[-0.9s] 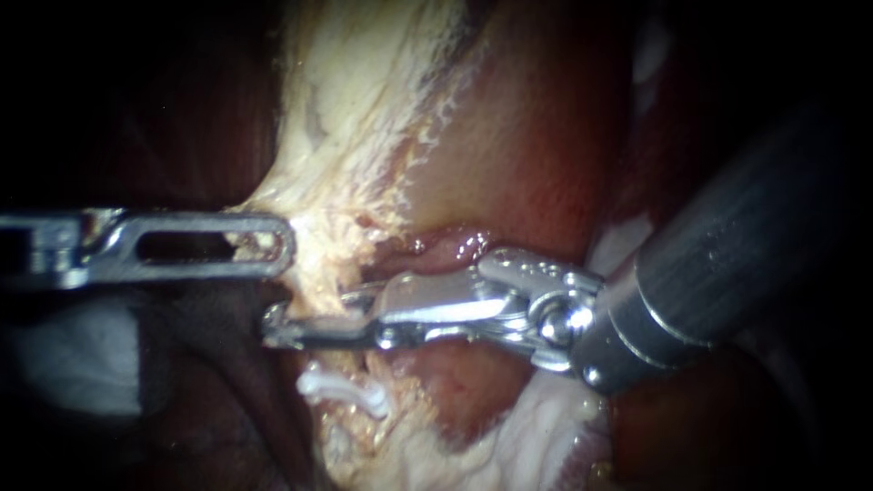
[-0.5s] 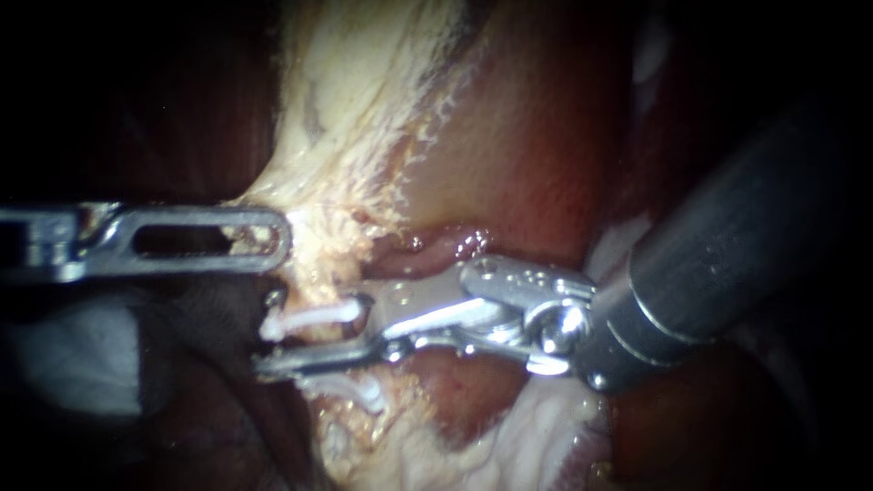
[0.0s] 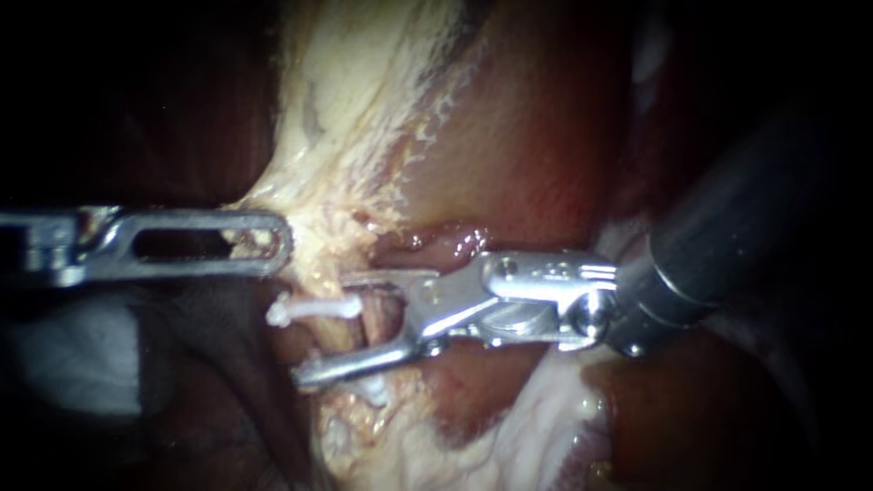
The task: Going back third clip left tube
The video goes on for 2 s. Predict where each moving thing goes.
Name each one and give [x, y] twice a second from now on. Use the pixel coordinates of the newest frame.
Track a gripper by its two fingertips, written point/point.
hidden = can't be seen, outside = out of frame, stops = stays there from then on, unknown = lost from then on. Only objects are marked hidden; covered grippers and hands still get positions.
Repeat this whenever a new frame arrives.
white surgical clip: [314, 308] [310, 315] [318, 315] [387, 322] [391, 318]
pair of white surgical clips: [344, 383] [340, 383] [346, 385] [385, 393] [387, 391]
pale gallbladder with tubes: [359, 139] [356, 139] [362, 139] [406, 143] [409, 142]
left gripper (forceps): [292, 244]/[286, 237] [289, 243]/[284, 236] [296, 245]/[291, 239] [386, 259]/[379, 251] [391, 255]/[385, 247]
right gripper (clip applier): [293, 282]/[296, 379] [445, 278]/[453, 378] [532, 247]/[543, 359] [546, 244]/[558, 357] [547, 241]/[559, 356]

